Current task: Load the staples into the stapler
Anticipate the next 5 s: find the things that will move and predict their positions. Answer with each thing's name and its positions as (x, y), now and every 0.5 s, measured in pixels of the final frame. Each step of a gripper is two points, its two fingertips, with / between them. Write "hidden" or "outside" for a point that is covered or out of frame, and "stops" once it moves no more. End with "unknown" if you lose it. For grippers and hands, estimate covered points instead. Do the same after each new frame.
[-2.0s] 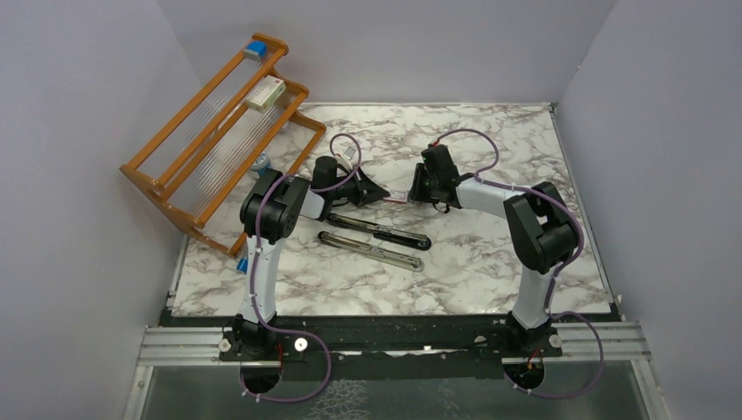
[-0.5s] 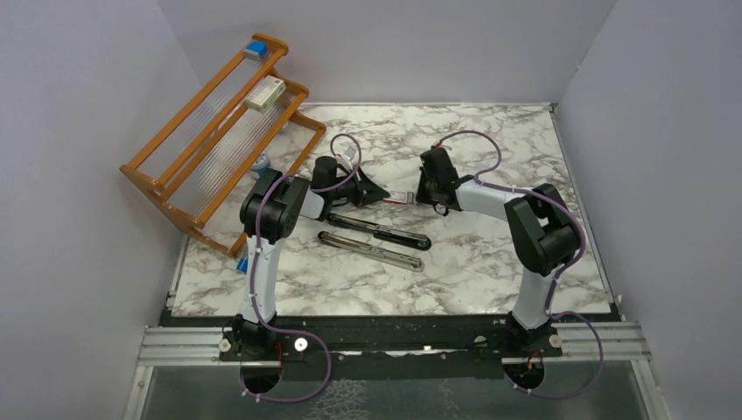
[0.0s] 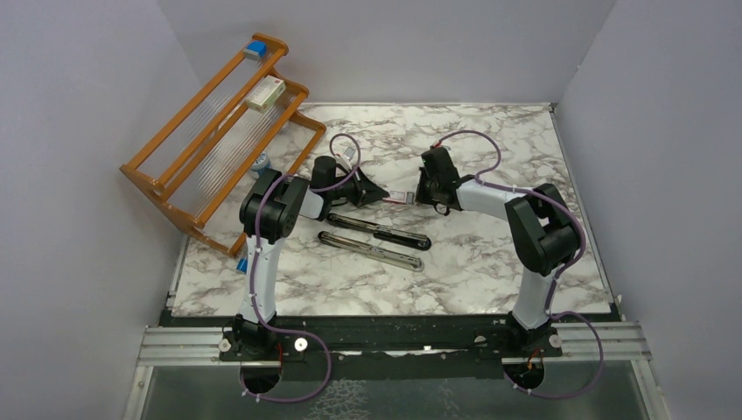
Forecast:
red and white staple box sleeve: (395, 197) (393, 196) (391, 195) (390, 195) (388, 194) (384, 192) (377, 187) (374, 185) stops
small tray of silver staples: (402, 197) (413, 197) (416, 197) stops
robot's left gripper: (387, 192)/(387, 192) (385, 191)/(385, 191) (383, 190)/(383, 190) (382, 192)/(385, 189) (378, 189)/(383, 182) (374, 190)/(382, 182) (367, 183)/(380, 177) (365, 181)/(380, 175) (355, 174)/(375, 172) (323, 157)/(350, 157) (288, 185)/(321, 182)
robot's right gripper: (419, 197)/(419, 197) (429, 197)/(429, 197) (436, 198)/(436, 198) (435, 197)/(438, 197) (436, 192)/(439, 193) (436, 193)/(440, 194) (436, 193)/(440, 194) (436, 194)/(440, 194) (438, 190)/(442, 190) (447, 185)/(463, 185) (459, 197)/(482, 198)

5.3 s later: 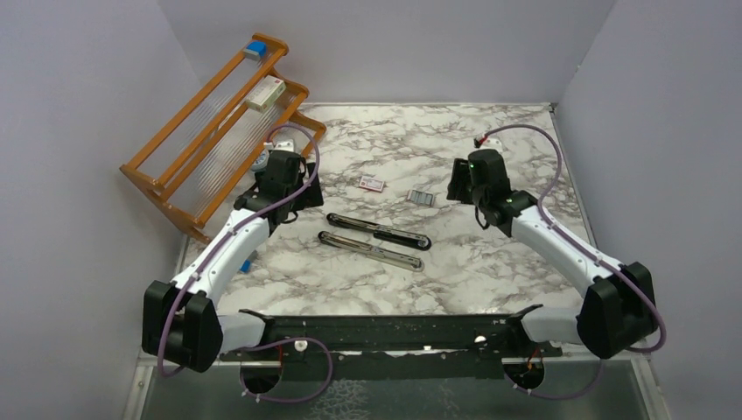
robot's right gripper: (452, 186)/(471, 188) (450, 177)/(471, 181) (445, 187)/(463, 189) (440, 197)/(451, 198) (421, 187)/(430, 188) (430, 197)/(439, 198) (428, 208)/(436, 208) (429, 209)/(436, 209) (432, 204)/(439, 204) (432, 198)/(439, 197) (417, 185)/(422, 184)

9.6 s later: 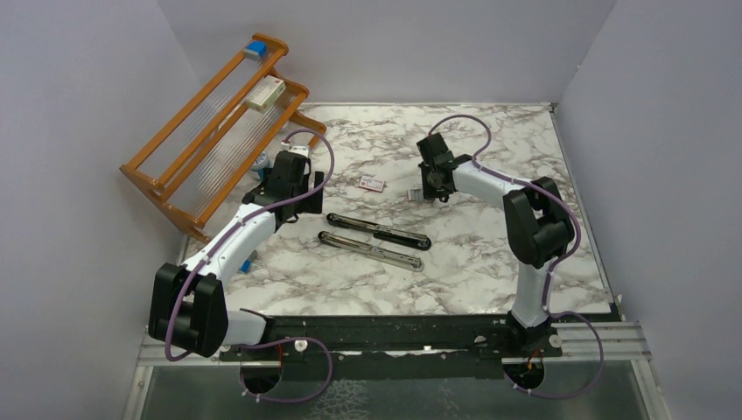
robot's left gripper: (282, 200)/(315, 202) (281, 200)/(314, 202) (281, 200)/(314, 202) (282, 200)/(314, 203) (281, 200)/(314, 203) (281, 200)/(314, 203) (281, 200)/(314, 203) (282, 200)/(314, 203) (282, 200)/(314, 203) (305, 196)/(336, 197) (367, 179)/(393, 178)
robot's right gripper: (428, 196)/(433, 196) (427, 195)/(431, 194) (425, 193)/(431, 193) (425, 192)/(431, 192) (426, 193)/(431, 192) (425, 192)/(430, 191) (425, 189)/(431, 189) (426, 184)/(432, 184) (423, 184)/(429, 184) stops

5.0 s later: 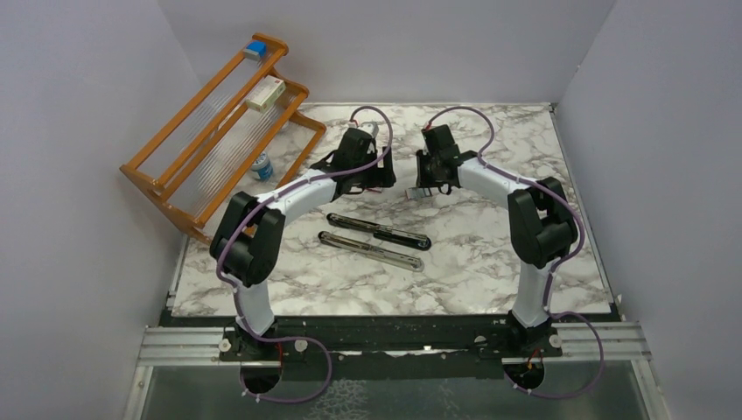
robot's left gripper: (368, 179)/(393, 178) (370, 176)/(395, 176) (368, 176)/(393, 177) (367, 176)/(393, 177) (367, 176)/(393, 177) (367, 176)/(393, 177) (367, 176)/(393, 177) (367, 176)/(393, 177) (383, 178)/(407, 178) (389, 185)/(412, 185) (392, 187)/(413, 186)

